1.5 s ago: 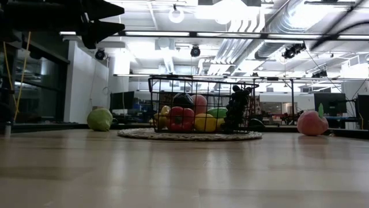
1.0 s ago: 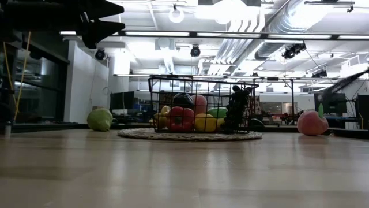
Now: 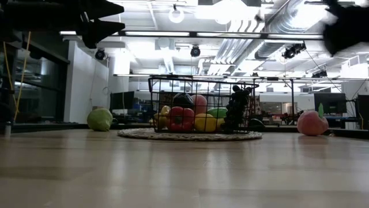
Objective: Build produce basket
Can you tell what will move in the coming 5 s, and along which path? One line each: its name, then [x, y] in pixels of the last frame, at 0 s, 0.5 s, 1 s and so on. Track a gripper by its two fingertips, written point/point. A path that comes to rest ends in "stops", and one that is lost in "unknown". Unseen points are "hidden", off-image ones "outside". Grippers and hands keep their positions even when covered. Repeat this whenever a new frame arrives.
dark green avocado: hidden hidden hidden [217, 45] [210, 68] [207, 88] [212, 97] [214, 107] stops
robot's left gripper: [125, 24]/[124, 10] [125, 21]/[123, 5] [126, 18]/[120, 1] stops
robot's right gripper: outside [215, 48]/[215, 61] [209, 26]/[208, 38] [208, 29]/[209, 40] [198, 67]/[209, 72] [192, 89]/[205, 92] [198, 96]/[211, 98] [195, 83]/[209, 86] [219, 40]/[227, 54] [229, 30]/[229, 46] [229, 30]/[229, 46]

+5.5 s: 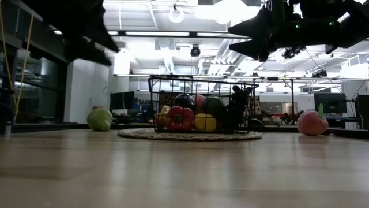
corn in green husk: hidden hidden hidden hidden hidden [26, 104] [90, 71] [140, 60] [158, 73] [163, 75] [167, 74]
robot's left gripper: [114, 62]/[120, 50] [4, 98]/[14, 94] outside outside outside [41, 101]/[42, 101] [147, 27]/[149, 27] [187, 60]/[187, 60] [208, 68]/[208, 69] [211, 83]/[212, 83] [219, 80]/[221, 81]

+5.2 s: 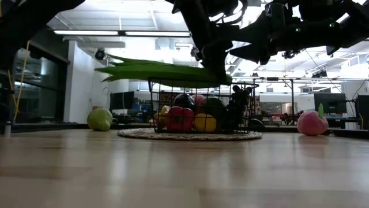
corn in green husk: [168, 73] [172, 83] stops
robot's left gripper: [220, 79]/[223, 80] [212, 68]/[216, 72] outside outside [129, 15]/outside stops
robot's right gripper: [229, 38]/[229, 52] [229, 38]/[229, 52] [229, 39]/[229, 53] [229, 39]/[229, 53] [229, 37]/[229, 52] [229, 37]/[229, 52] [239, 67]/[256, 69] [291, 99]/[312, 93] [294, 112]/[316, 106] [300, 115]/[323, 109] [303, 131]/[324, 123]

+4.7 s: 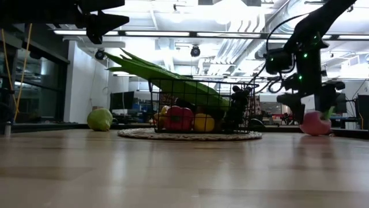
pink peach with leaf: [315, 123] [314, 124] [308, 117] [275, 84] [232, 25] [212, 26] [206, 34] [217, 66] [224, 87] [225, 92] [226, 94]
robot's right gripper: [301, 123]/[323, 116] [302, 133]/[322, 124] [303, 132]/[320, 124] [268, 93]/[281, 90] [226, 23]/[229, 34] [196, 28]/[198, 37] [196, 24]/[198, 34] [209, 69]/[222, 70] [212, 92]/[224, 93] [213, 93]/[225, 93] [212, 75]/[224, 75]

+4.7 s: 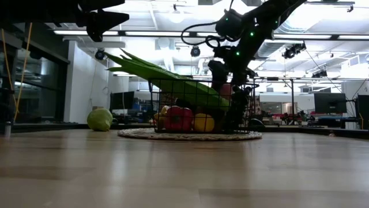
light green pear: [100, 120] [100, 120] [100, 120] [100, 120] [100, 120] [100, 120] [103, 120] [104, 120] [105, 116] [111, 97] [133, 56]
robot's left gripper: [129, 15]/[125, 0] [129, 15]/[125, 1] [129, 15]/[125, 1] [129, 16]/[125, 1] [114, 50]/[126, 47] [96, 95]/[108, 97] [100, 113]/[111, 115] [100, 114]/[110, 116] [102, 114]/[109, 116] [105, 99]/[112, 99] [123, 51]/[129, 47]
robot's right gripper: [211, 92]/[227, 92] [217, 53]/[226, 61] [243, 20]/[239, 38] [242, 21]/[239, 38] [242, 22]/[239, 39] [242, 24]/[239, 41] [242, 24]/[239, 41] stops

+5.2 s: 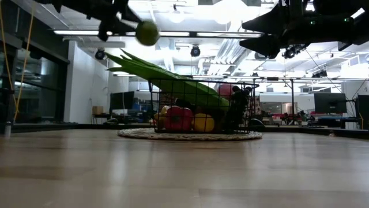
light green pear: [147, 33] [143, 26] [140, 18] [149, 22] [150, 24] [159, 39] [170, 58] [172, 82] [170, 95] [169, 101] [169, 101]
robot's left gripper: [136, 32]/[141, 26] [133, 17]/[132, 6] [123, 16]/[121, 6] [139, 21]/[137, 11] [139, 23]/[137, 13] [139, 22]/[138, 12] [168, 41]/[173, 36] [167, 75]/[174, 72] [166, 81]/[175, 77] [168, 54]/[176, 47] [148, 8]/outside

